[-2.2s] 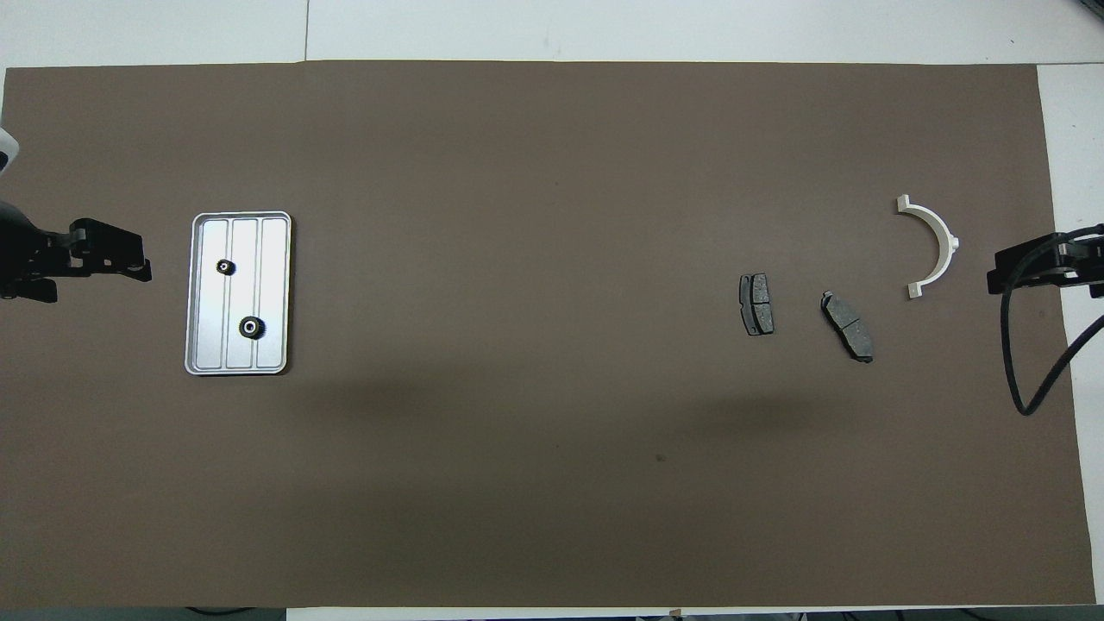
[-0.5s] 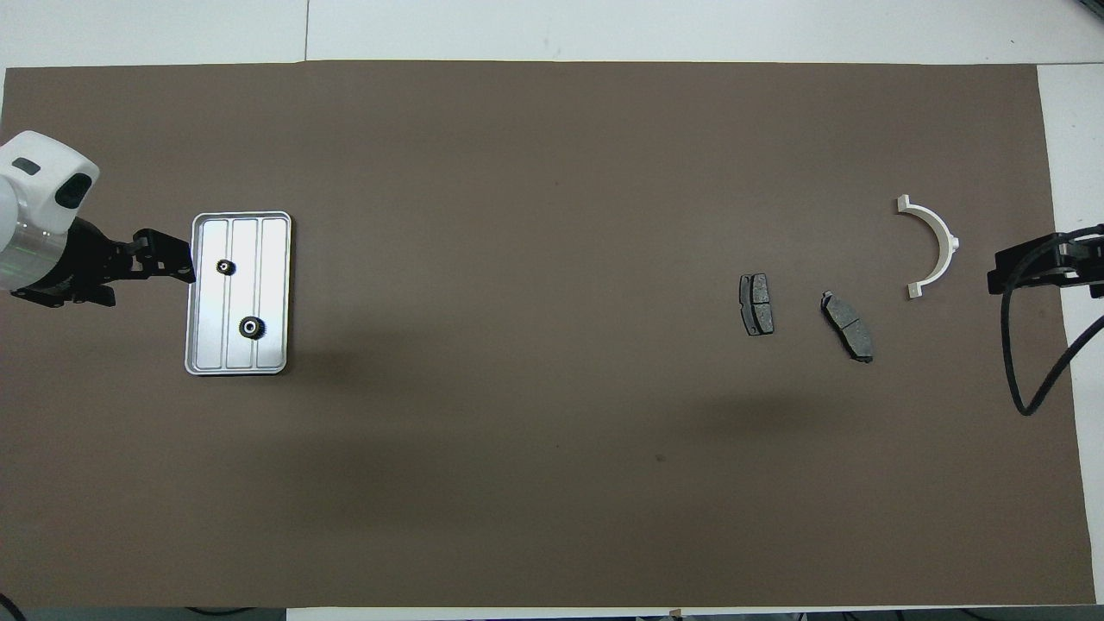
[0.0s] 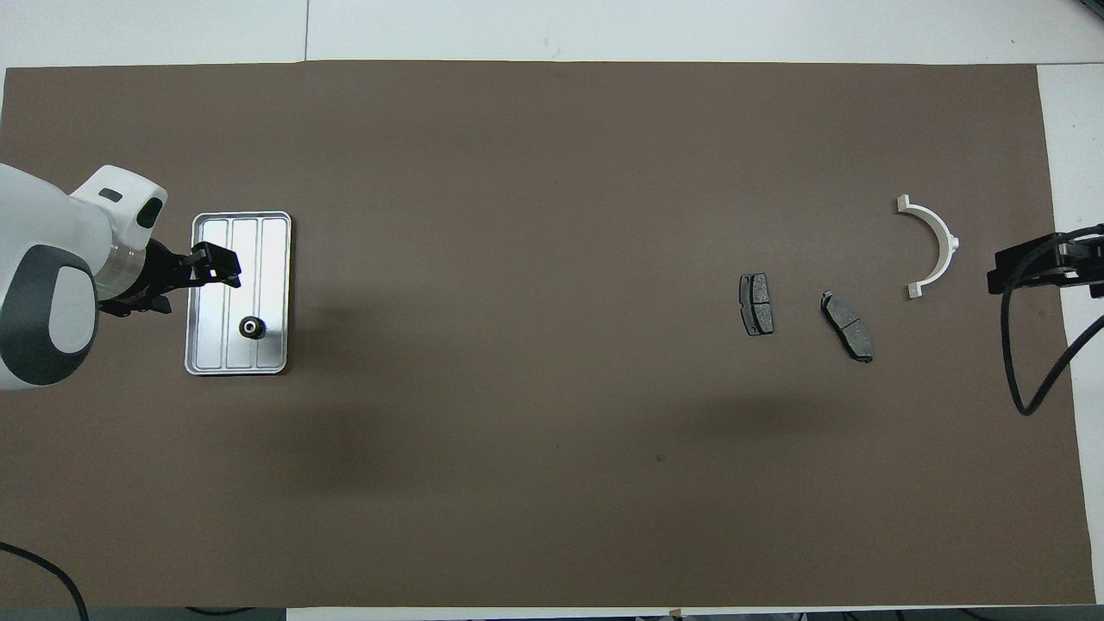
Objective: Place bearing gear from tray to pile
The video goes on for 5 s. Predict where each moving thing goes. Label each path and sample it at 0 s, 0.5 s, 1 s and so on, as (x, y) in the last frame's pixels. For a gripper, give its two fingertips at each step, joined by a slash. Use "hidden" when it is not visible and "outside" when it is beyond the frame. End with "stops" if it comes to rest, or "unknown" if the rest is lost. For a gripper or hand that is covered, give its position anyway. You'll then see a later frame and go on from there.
larger black bearing gear: (252, 326) (252, 326) (252, 326) (252, 326) (252, 326) (252, 326) (249, 317) (304, 291) hidden hidden hidden
robot's left gripper: (230, 278)/(166, 302) (258, 303)/(202, 324) (263, 308)/(210, 328) (269, 312)/(217, 332) (269, 313)/(221, 331) (260, 316)/(234, 326) (257, 315)/(235, 323) (293, 271)/(272, 284) (422, 257)/(404, 275) (525, 273)/(510, 289) (536, 281)/(521, 297)
robot's right gripper: (1092, 287)/(996, 283) (1090, 286)/(994, 283) (1095, 287)/(1000, 283) (1096, 287)/(1000, 283) (1096, 287)/(1000, 283) (1097, 288)/(1001, 283) (1099, 287)/(1004, 283) (1100, 287)/(1004, 282) (1102, 288)/(1006, 282) outside/(1023, 279) outside/(1014, 278)

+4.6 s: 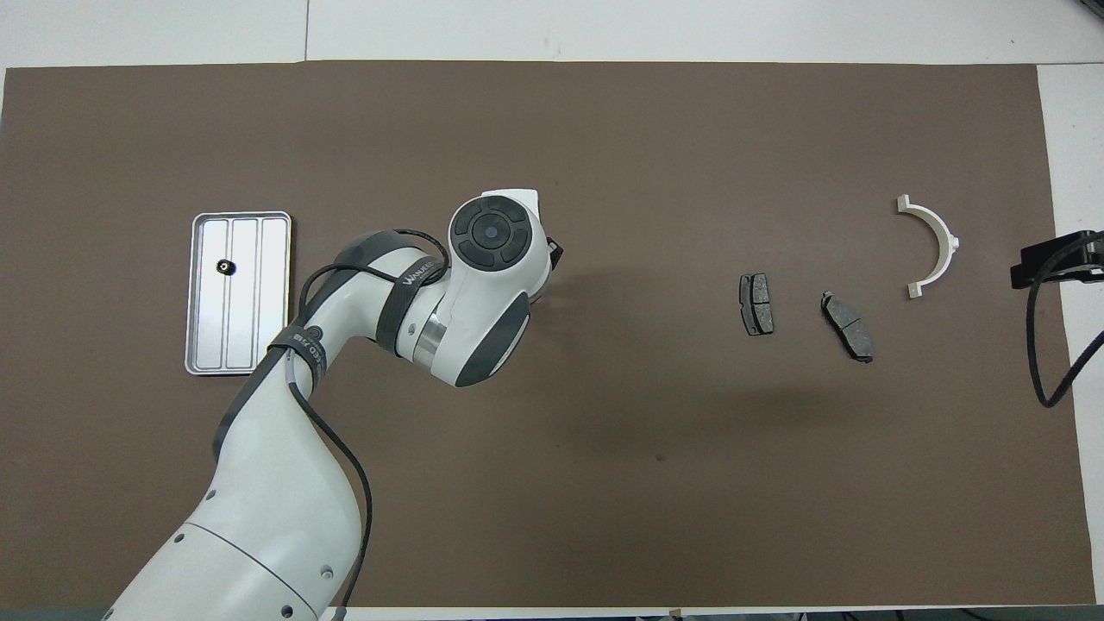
robot's left gripper: (530, 279)/(515, 295) (536, 281)/(521, 297) (542, 286)/(527, 302) (548, 278)/(519, 310) (505, 237)/(467, 287) (390, 211)/(341, 258) (289, 224)/(233, 251) (220, 237)/(165, 253) (206, 245)/(167, 253) (225, 251)/(188, 260) (231, 253)/(195, 263)
robot's right gripper: outside/(1019, 278) outside/(1013, 278) (1088, 266)/(997, 263) (1055, 247)/(968, 246) (1053, 246)/(967, 245) (1024, 239)/(938, 242) (851, 178)/(773, 184) (663, 201)/(593, 204) (575, 255)/(510, 257) (569, 279)/(507, 281) (576, 295)/(516, 297)

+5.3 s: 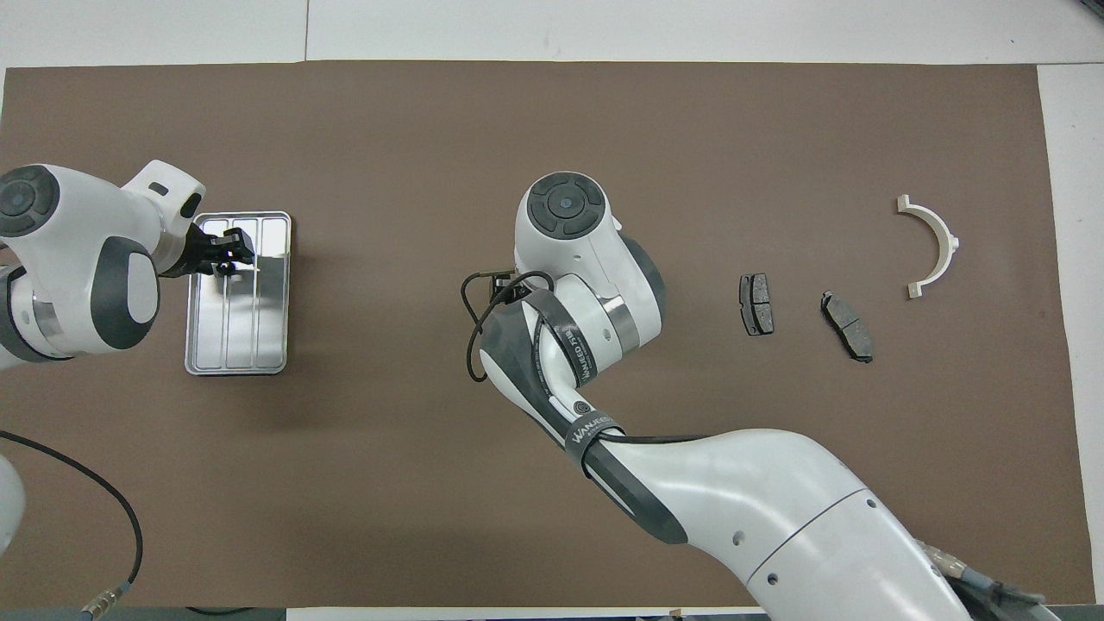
smaller black bearing gear: (226, 266) (226, 266) (226, 266) (227, 266) (228, 266) (251, 253) (328, 249) hidden hidden hidden hidden
robot's left gripper: (243, 254)/(207, 264) (245, 258)/(208, 269) (242, 256)/(206, 266) (237, 257)/(213, 264) (233, 258)/(218, 263) (254, 248)/(240, 254) (326, 242)/(313, 252) (429, 256)/(418, 267) (500, 273)/(490, 284) (516, 276)/(505, 288) (526, 287)/(515, 298)
robot's right gripper: (573, 300)/(514, 301) (551, 305)/(491, 308) (560, 296)/(501, 298) (563, 300)/(505, 302) (553, 300)/(513, 301) (544, 302)/(522, 302) (577, 256)/(553, 256) (730, 178)/(705, 180) (867, 178)/(843, 183) (891, 209)/(868, 215) (880, 226)/(858, 232)

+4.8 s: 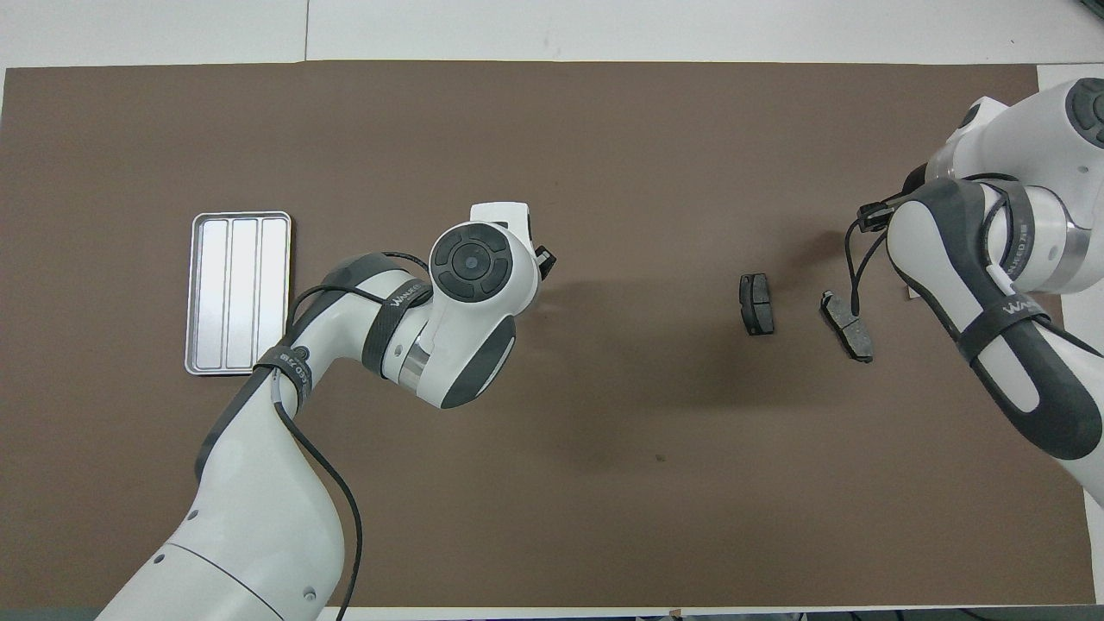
robot's left gripper: (525, 285)/(514, 296) (527, 288)/(517, 299) (535, 292)/(523, 305) (536, 286)/(502, 322) (462, 238)/(421, 287) (332, 219)/(278, 267) (280, 223)/(218, 268) (166, 259)/(88, 299) (152, 287)/(69, 324) stops
robot's right gripper: (884, 219)/(861, 225) (878, 226)/(856, 232) (871, 235)/(850, 241) (864, 239)/(843, 244) (883, 231)/(827, 246) (829, 204)/(759, 216) (677, 254)/(605, 260) (602, 280)/(533, 283) (564, 297)/(500, 301) stops

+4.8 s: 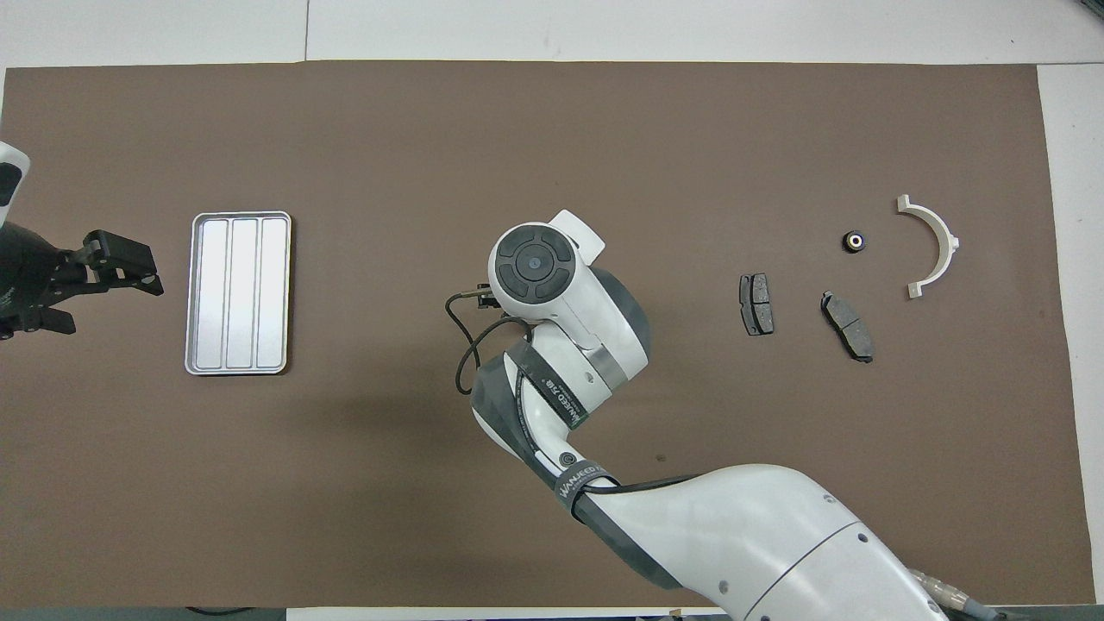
robot's right gripper: (563, 296)/(503, 300) (566, 298)/(507, 302) (558, 298)/(509, 302) (558, 299)/(510, 303) (556, 300)/(513, 303) (545, 302)/(528, 304) (545, 299)/(531, 300) (636, 199)/(620, 200) (816, 165)/(798, 168) (867, 182)/(851, 185) (836, 202)/(821, 206)

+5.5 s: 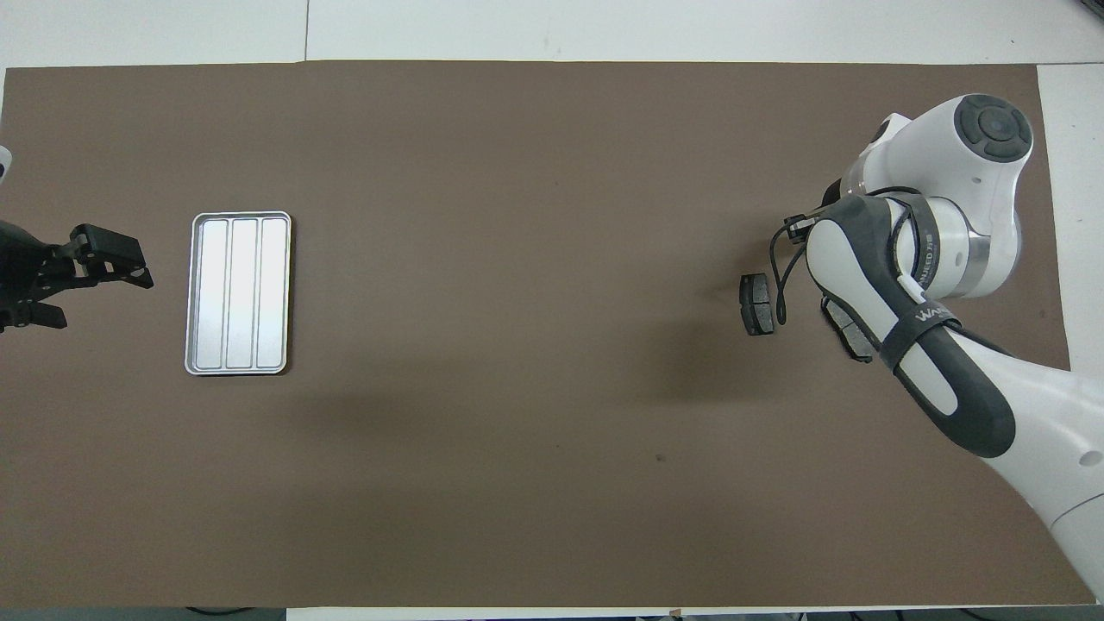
robot's left gripper: (140, 277)/(58, 315) (141, 277)/(59, 315) (141, 277)/(59, 315) (142, 277)/(60, 315) (142, 277)/(60, 315) (142, 277)/(60, 315) (143, 277)/(61, 315) (121, 273)/(36, 313) (131, 279)/(43, 317) stops
robot's right gripper: (807, 233)/(793, 236) (810, 246)/(796, 250) (835, 237)/(786, 248) (920, 213)/(848, 223) (1031, 277)/(939, 288) (1052, 278)/(960, 284) (1081, 286)/(985, 290) (1090, 282)/(993, 285) outside/(1009, 285) stops

